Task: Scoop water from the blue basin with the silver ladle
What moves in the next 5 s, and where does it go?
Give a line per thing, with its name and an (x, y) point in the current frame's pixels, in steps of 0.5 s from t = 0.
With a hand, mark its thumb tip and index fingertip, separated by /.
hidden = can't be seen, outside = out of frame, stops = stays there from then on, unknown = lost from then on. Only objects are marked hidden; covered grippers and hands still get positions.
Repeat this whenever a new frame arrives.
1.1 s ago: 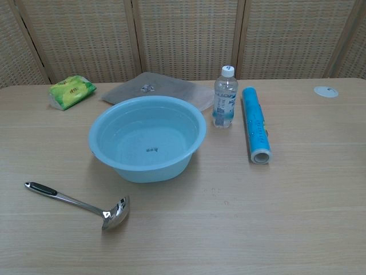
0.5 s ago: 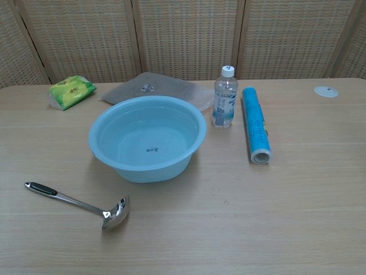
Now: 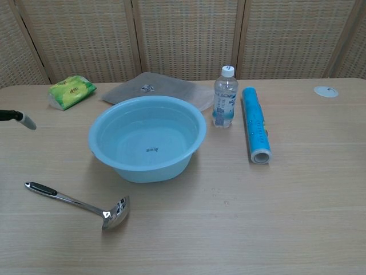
silver ladle: (86, 206) (86, 206) (86, 206) (86, 206) (86, 206) (86, 203) (85, 197) (84, 174) (113, 116) (141, 111) (148, 126)
five-fingered robot hand: (0, 156)/(35, 128) (17, 184)/(38, 167) (31, 189)/(46, 179) (43, 196)/(56, 187) (51, 198)/(62, 190) (51, 192)/(59, 185) (45, 180)/(53, 173) (39, 158)/(47, 150) (70, 99)/(78, 93) (102, 90)/(109, 85) (115, 105)/(122, 101)

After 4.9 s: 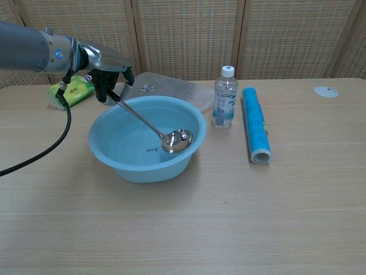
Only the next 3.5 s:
silver ladle: (148, 124) (152, 131) (144, 136) (139, 133) (147, 127) (138, 105) (126, 91) (119, 87)
five-fingered robot hand: (114, 103)/(121, 99) (119, 113)/(126, 108) (114, 113)/(120, 109) (109, 111)/(116, 107) (116, 107)/(123, 103) (106, 86)/(113, 81) (92, 71)/(100, 67) (82, 65)/(91, 61)

